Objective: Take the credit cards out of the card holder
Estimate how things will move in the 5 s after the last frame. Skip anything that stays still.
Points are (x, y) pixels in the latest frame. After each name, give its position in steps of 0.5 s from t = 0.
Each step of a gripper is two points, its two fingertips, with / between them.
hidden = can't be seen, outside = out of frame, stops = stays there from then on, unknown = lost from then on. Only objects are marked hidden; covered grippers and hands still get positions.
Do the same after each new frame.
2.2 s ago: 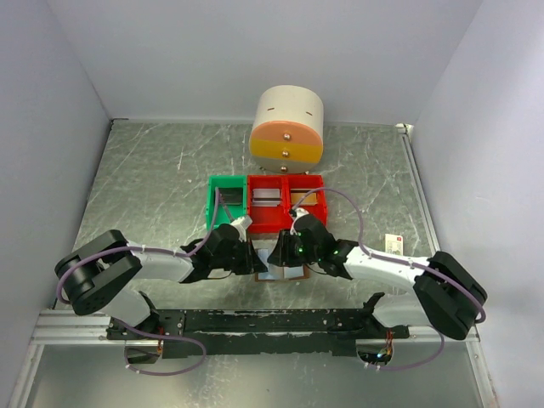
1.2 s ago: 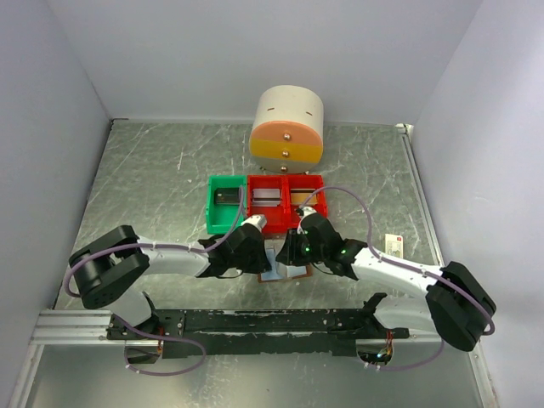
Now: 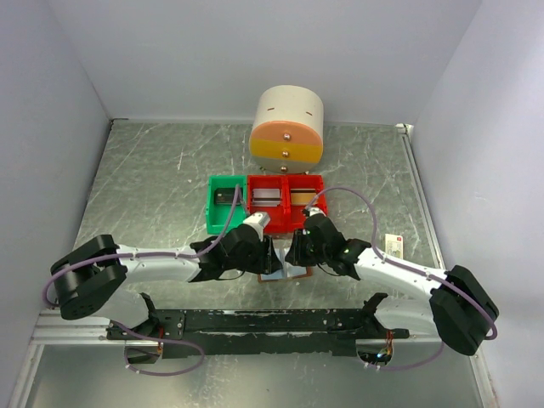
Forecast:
brown card holder: (285, 264) (284, 264) (283, 263) (283, 262) (283, 260) (280, 259) (279, 261) (279, 262) (275, 262) stops
robot's left gripper: (271, 263)/(282, 266) (245, 260)/(262, 260) (234, 261)/(250, 261) (239, 262)/(253, 262) (236, 258)/(249, 257) (240, 258)/(253, 259) (260, 263)/(272, 265) (269, 268)/(272, 268) (266, 267)/(266, 267) (266, 271)/(271, 272) (279, 271)/(295, 276)
robot's right gripper: (286, 258)/(291, 258) (283, 257)/(292, 257) (271, 259)/(284, 258) (267, 258)/(283, 258) (263, 258)/(281, 255) (266, 255)/(279, 255) (265, 257)/(276, 258) (266, 258)/(276, 260) (275, 243)/(291, 245) (295, 243)/(313, 247) (301, 245)/(318, 250)

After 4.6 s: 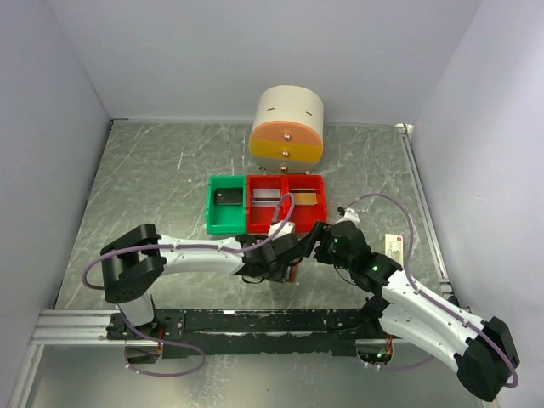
black credit card: hidden hidden (259, 261) (260, 261) (262, 261) (264, 261) (268, 261) (274, 261) (279, 262) stops
robot's left gripper: (270, 271)/(282, 275) (269, 269)/(287, 275) (236, 249)/(250, 249) (252, 256)/(261, 257) (254, 261)/(258, 262) (254, 261)/(257, 262) (254, 261)/(257, 262) (255, 262)/(258, 263) (253, 263)/(258, 264) (263, 261)/(266, 262) (264, 263)/(265, 263)
robot's right gripper: (298, 243)/(315, 248) (296, 244)/(309, 247) (264, 257)/(271, 258) (264, 260)/(269, 262) (269, 260)/(272, 262) (273, 262)/(273, 262) stops

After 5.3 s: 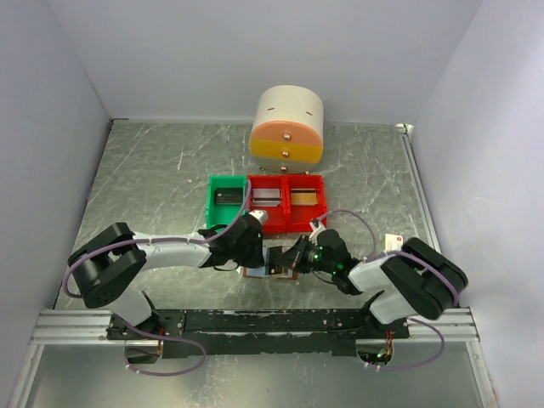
black credit card: (278, 260) (276, 238) (265, 213) (238, 191) hidden hidden hidden hidden (230, 196) stops
robot's left gripper: (262, 263)/(263, 263) (244, 252)/(258, 255) (180, 209)/(205, 203) (147, 211)/(174, 202) (141, 211)/(170, 201) (141, 211)/(170, 201) (141, 211)/(170, 201) (144, 212)/(172, 203) (164, 212)/(188, 207) (236, 243)/(251, 246) (262, 258)/(277, 261)
robot's right gripper: (274, 260)/(275, 260) (286, 242)/(286, 242) (267, 215)/(268, 215) (235, 191)/(235, 190) (230, 192)/(230, 191) (231, 192)/(231, 191) (232, 197)/(233, 187) (231, 194)/(235, 183) (258, 205)/(268, 199) (284, 250)/(289, 250) (285, 258)/(289, 258)

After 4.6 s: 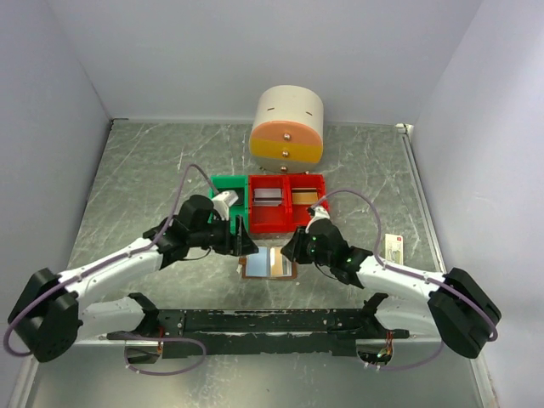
gold credit card: (280, 262) (280, 262) (280, 262) (279, 262) (276, 262) (274, 262) (271, 263) (271, 263) (271, 263) (259, 262) (251, 258)
robot's left gripper: (243, 247)/(258, 250) (265, 261)/(279, 263) (267, 262)/(280, 262) (270, 263)/(276, 262) (270, 263)/(270, 263) (265, 265)/(265, 265) (264, 264)/(266, 264) (265, 265)/(269, 264) (267, 266)/(268, 265) (255, 263)/(255, 263) (249, 258)/(249, 258)
robot's right gripper: (282, 250)/(287, 250) (286, 259)/(290, 259) (286, 258)/(290, 259) (285, 258)/(289, 258) (285, 258)/(288, 258) (281, 254)/(286, 254) (276, 259)/(280, 259) (277, 259)/(281, 260) (277, 261)/(281, 262) (279, 262)/(283, 262) (277, 257)/(286, 257)

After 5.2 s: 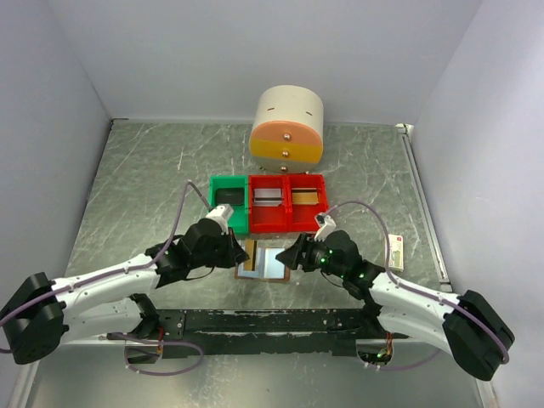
gold credit card: (250, 255) (236, 240) (245, 245) (248, 248) (249, 249) (249, 249) (249, 249) (249, 249) (250, 250) (257, 246) (265, 241)
robot's left gripper: (248, 256)/(248, 256) (232, 242)/(232, 242) (240, 247)/(240, 247) (242, 250)/(242, 250) (243, 251)/(243, 251) (243, 251)/(243, 251) (243, 252)/(243, 252) (243, 252)/(243, 252) (241, 245)/(242, 246) (241, 249)/(242, 249) (221, 233)/(236, 237)
robot's right gripper: (277, 256)/(288, 256) (273, 254)/(282, 251) (265, 255)/(269, 251) (258, 252)/(260, 249) (252, 252)/(253, 251) (252, 252)/(253, 251) (253, 251)/(253, 250) (250, 250)/(250, 250) (252, 250)/(252, 250) (254, 249)/(254, 249) (272, 233)/(272, 233)

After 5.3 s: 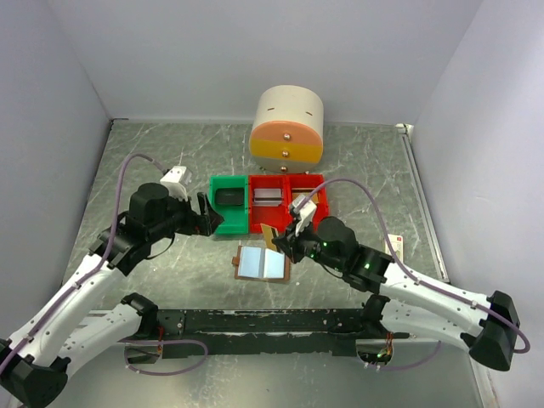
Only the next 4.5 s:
gold credit card: (271, 237) hidden (298, 198) hidden hidden hidden hidden (304, 197) stops
robot's left gripper: (197, 214)/(222, 218) (172, 215)/(202, 214) (165, 214)/(196, 213) (166, 215)/(196, 213) (167, 215)/(197, 214) (168, 215)/(198, 215) (168, 215)/(198, 215) (170, 216)/(199, 215) (176, 217)/(205, 218) (226, 253)/(245, 256)
robot's right gripper: (273, 239)/(273, 239) (285, 230)/(286, 230) (316, 202)/(316, 202) (312, 202)/(312, 201) (307, 193)/(308, 192) (304, 194)/(304, 192) (303, 203)/(306, 191) (301, 194)/(308, 181) (297, 200)/(310, 197) (270, 251)/(279, 251)

